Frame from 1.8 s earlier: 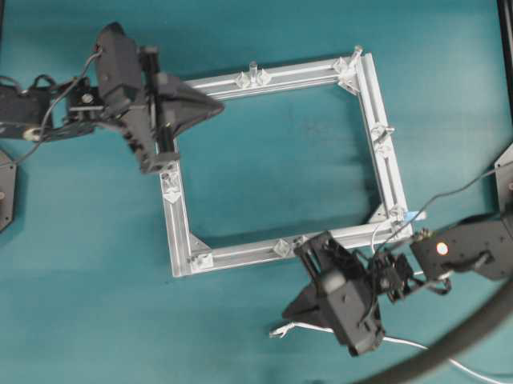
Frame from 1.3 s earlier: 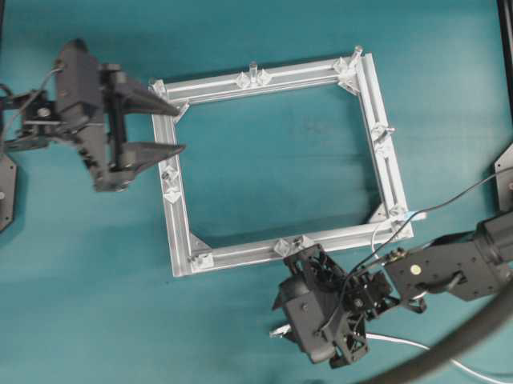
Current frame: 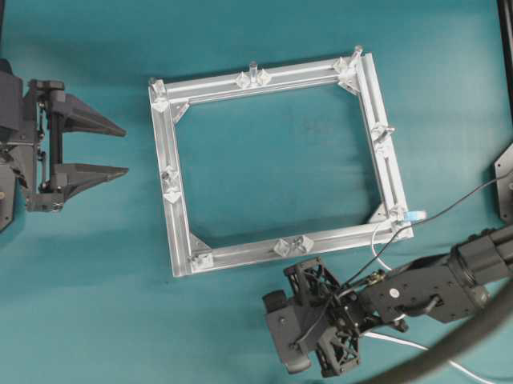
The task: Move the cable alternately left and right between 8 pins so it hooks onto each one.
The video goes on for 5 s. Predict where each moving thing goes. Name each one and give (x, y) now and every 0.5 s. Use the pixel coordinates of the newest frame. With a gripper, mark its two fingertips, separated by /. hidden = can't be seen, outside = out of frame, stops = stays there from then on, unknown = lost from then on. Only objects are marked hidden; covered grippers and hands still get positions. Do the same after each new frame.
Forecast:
white cable: (425, 300) (429, 299) (433, 295) (429, 287) (421, 280) (412, 277) (397, 279) (380, 276) (366, 269) (357, 261) (345, 251)
left gripper: (127, 133)/(128, 170) (124, 130)/(125, 168) (107, 131)/(108, 170) (84, 139)/(83, 178) (74, 151)/(71, 190) (74, 157)/(70, 196) (74, 158)/(70, 197) (74, 160)/(70, 199) stops
right gripper: (293, 322)/(295, 329) (311, 310)/(313, 315) (332, 264)/(331, 268) (325, 210)/(322, 213) (293, 190)/(291, 194) (265, 207)/(265, 211) (245, 268)/(246, 272) (204, 284)/(206, 288) (168, 259)/(167, 263) (185, 221)/(183, 224) (209, 174)/(206, 177)

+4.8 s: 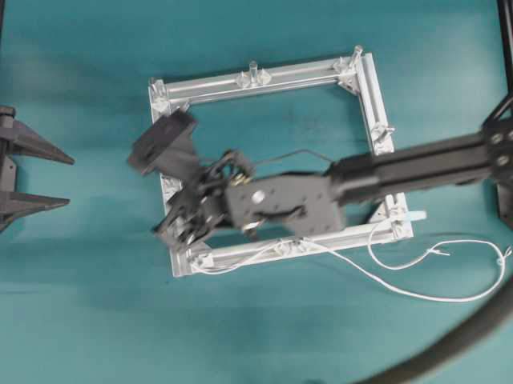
white cable: (353, 256) (334, 243) (320, 235) (307, 232) (290, 233) (282, 231) (274, 224) (266, 218) (258, 207) (253, 202) (253, 203)
left gripper: (75, 162)/(70, 202) (75, 162)/(70, 202) (75, 162)/(70, 202) (75, 162)/(70, 202) (75, 162)/(70, 202) (75, 162)/(70, 202) (75, 162)/(70, 202) (75, 162)/(70, 202) (75, 162)/(70, 202) (71, 161)/(66, 200) (63, 159)/(58, 199)
right gripper: (204, 195)/(200, 198) (217, 142)/(214, 146) (171, 133)/(168, 136) (153, 107)/(151, 110) (150, 72)/(147, 75) (163, 58)/(160, 60) (205, 66)/(202, 68) (238, 89)/(234, 90) (261, 106)/(258, 108) (271, 116)/(267, 119) (267, 121)/(264, 124)

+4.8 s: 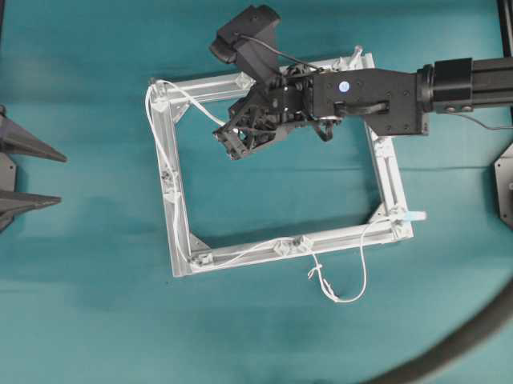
white cable: (253, 202) (253, 203) (252, 204) (252, 199) (253, 185) (254, 172) (255, 162) stops
right gripper: (269, 118)/(265, 121) (265, 125)/(262, 128) (261, 135)/(257, 138) (282, 133)/(278, 137) (329, 114)/(326, 117) (363, 85)/(360, 88) (384, 56)/(381, 59) (386, 49)/(383, 52) (382, 46)/(380, 49) (385, 50)/(383, 53) (392, 59)/(389, 61)

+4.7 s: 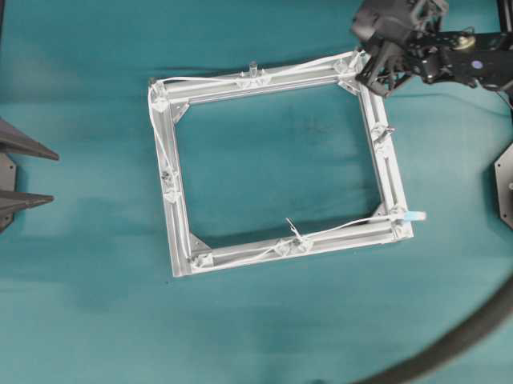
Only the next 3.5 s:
right gripper: (387, 53)/(385, 56) (396, 64)/(392, 65) (396, 72)/(392, 73) (395, 78)/(389, 79) (386, 77)/(372, 80) (376, 75)/(355, 81) (376, 82)/(371, 96) (416, 92)/(415, 119)

